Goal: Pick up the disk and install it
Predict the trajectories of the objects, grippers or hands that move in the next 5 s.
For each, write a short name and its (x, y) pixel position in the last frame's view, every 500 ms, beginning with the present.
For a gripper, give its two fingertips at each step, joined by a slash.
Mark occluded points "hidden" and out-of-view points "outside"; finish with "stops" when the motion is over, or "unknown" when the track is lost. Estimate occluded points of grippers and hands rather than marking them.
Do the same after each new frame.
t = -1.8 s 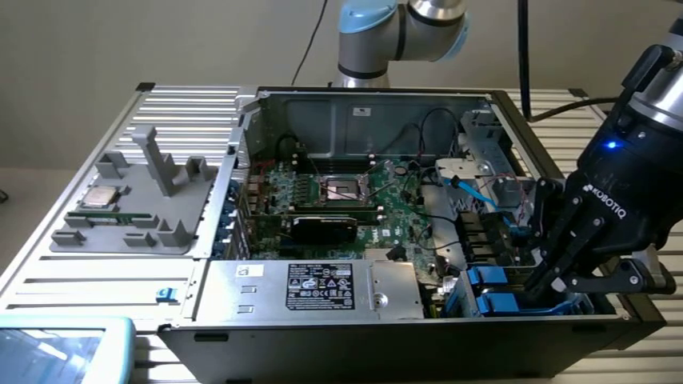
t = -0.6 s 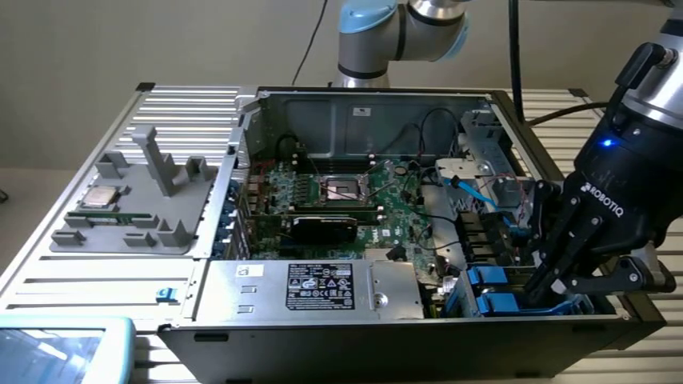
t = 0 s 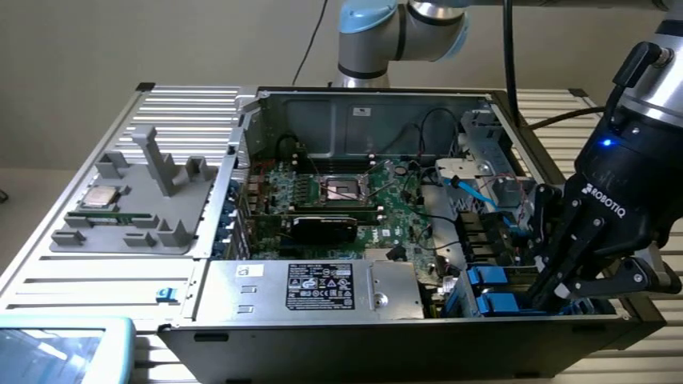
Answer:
gripper: (544, 306)/(541, 301) (542, 301)/(538, 297) (542, 300)/(538, 295) (545, 303)/(541, 298) (543, 299)/(539, 294) (539, 291)/(535, 286) (538, 288)/(535, 284) (539, 287)/(535, 283) (537, 285)/(533, 281) stops

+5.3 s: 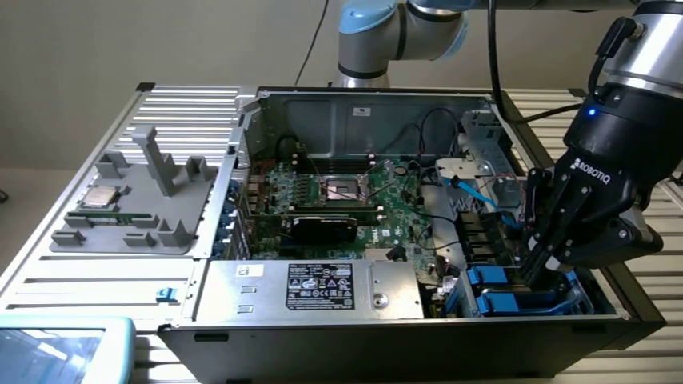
gripper: (535, 284)/(532, 280) (535, 285)/(531, 281) (533, 284)/(530, 280) (531, 284)/(528, 280) (530, 284)/(527, 280) (534, 285)/(531, 281) (537, 284)/(534, 280) (539, 280)/(536, 276) (541, 275)/(538, 271) (543, 270)/(540, 267) (544, 269)/(541, 266)

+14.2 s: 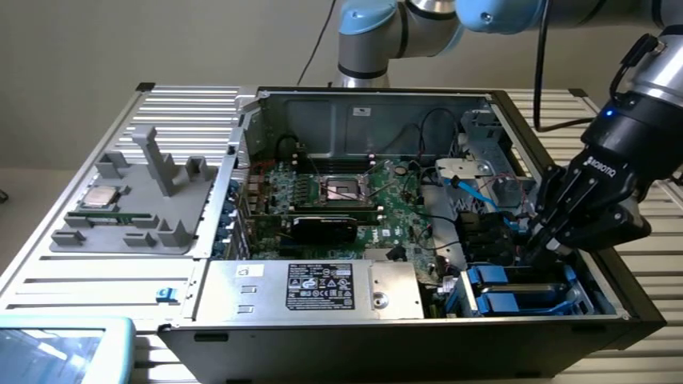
gripper: (535, 264)/(532, 261) (535, 265)/(533, 262) (535, 265)/(533, 262) (535, 265)/(533, 262) (537, 269)/(528, 257) (540, 272)/(524, 250) (545, 273)/(524, 245) (549, 268)/(527, 239) (555, 265)/(531, 236) (560, 264)/(535, 237) (566, 267)/(540, 240)

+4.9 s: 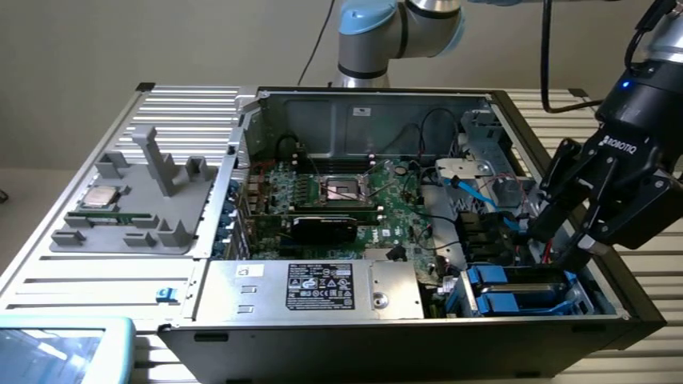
gripper: (565, 267)/(539, 239) (568, 269)/(542, 241) (568, 268)/(542, 241) (568, 265)/(541, 238) (577, 259)/(549, 232) (585, 259)/(557, 232) (583, 259)/(557, 232) (584, 259)/(557, 232) (584, 259)/(557, 232) (583, 259)/(557, 232) (569, 258)/(544, 231)

